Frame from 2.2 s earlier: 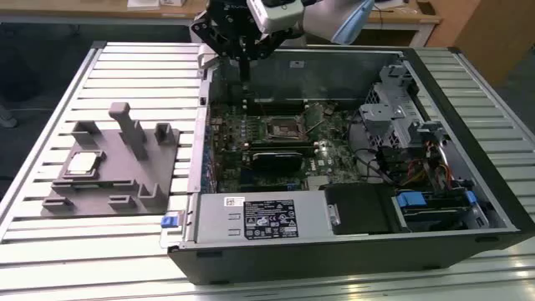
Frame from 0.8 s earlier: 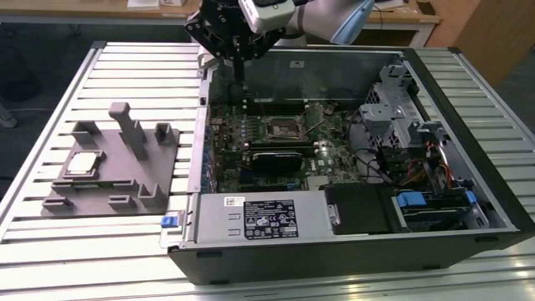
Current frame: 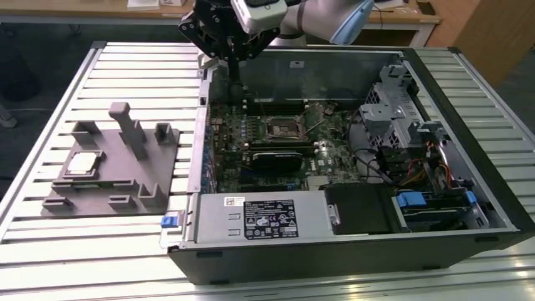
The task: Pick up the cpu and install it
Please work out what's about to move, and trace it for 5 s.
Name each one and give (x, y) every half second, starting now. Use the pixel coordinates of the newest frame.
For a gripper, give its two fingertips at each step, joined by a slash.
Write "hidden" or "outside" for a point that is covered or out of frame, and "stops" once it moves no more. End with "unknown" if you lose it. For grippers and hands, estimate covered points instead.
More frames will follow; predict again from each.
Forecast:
gripper: (236, 84)/(236, 84) (234, 85)/(234, 85) (232, 85)/(231, 85) (230, 85)/(229, 85) (227, 85)/(227, 85) (225, 85)/(225, 85) (223, 85)/(222, 85) (220, 85)/(220, 85) (218, 86)/(218, 86) (216, 86)/(215, 86) (213, 86)/(213, 86)

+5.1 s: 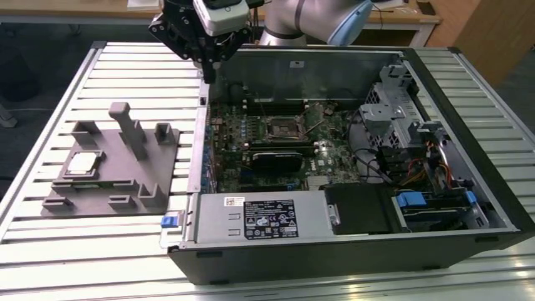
gripper: (213, 86)/(212, 86) (210, 86)/(210, 86) (208, 86)/(208, 86) (206, 86)/(205, 86) (204, 87)/(203, 87) (201, 87)/(201, 87) (199, 87)/(199, 87) (197, 87)/(196, 87) (195, 87)/(194, 87) stops

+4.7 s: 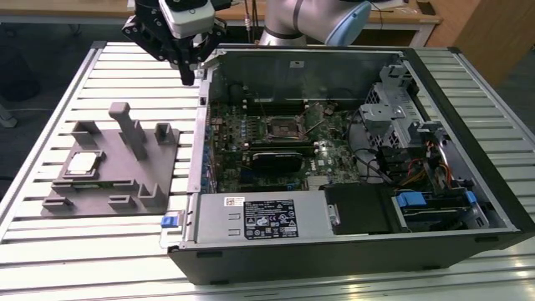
gripper: (192, 87)/(192, 87) (190, 88)/(190, 88) (187, 88)/(186, 88) (183, 88)/(183, 88) (181, 88)/(180, 88) (178, 88)/(178, 88) (176, 89)/(176, 89) (174, 89)/(173, 89) (172, 89)/(171, 89) (169, 89)/(169, 89) (167, 90)/(167, 90)

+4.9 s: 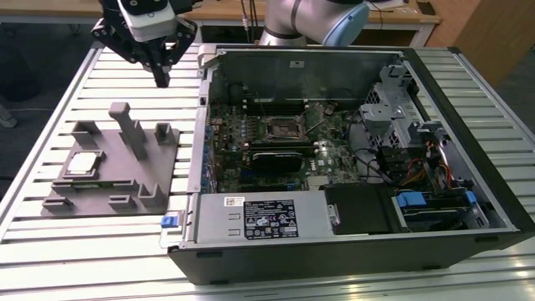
gripper: (168, 90)/(167, 90) (165, 90)/(165, 90) (163, 90)/(163, 90) (161, 90)/(161, 90) (159, 90)/(159, 90) (157, 91)/(157, 91) (155, 91)/(155, 91) (152, 91)/(152, 91) (149, 91)/(149, 91) (147, 92)/(146, 92) (144, 92)/(144, 92)

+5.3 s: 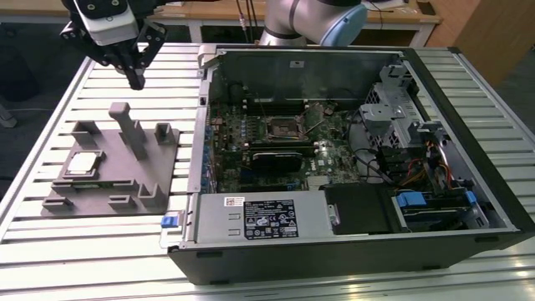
gripper: (143, 92)/(143, 92) (141, 92)/(141, 92) (139, 92)/(138, 92) (137, 93)/(136, 93) (134, 93)/(134, 93) (132, 93)/(132, 93) (130, 93)/(130, 93) (128, 93)/(127, 93) (126, 94)/(125, 94) stops

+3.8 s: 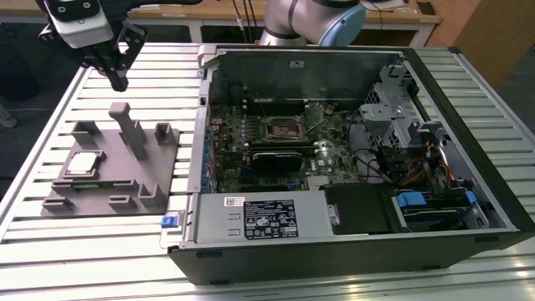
gripper: (126, 93)/(126, 93) (124, 94)/(124, 94) (122, 94)/(122, 94) (120, 94)/(120, 94) (118, 94)/(117, 94) (115, 95)/(114, 95) (112, 95)/(111, 95) (109, 95)/(109, 95) (107, 96)/(107, 96) (104, 96)/(104, 96) (102, 96)/(102, 96)

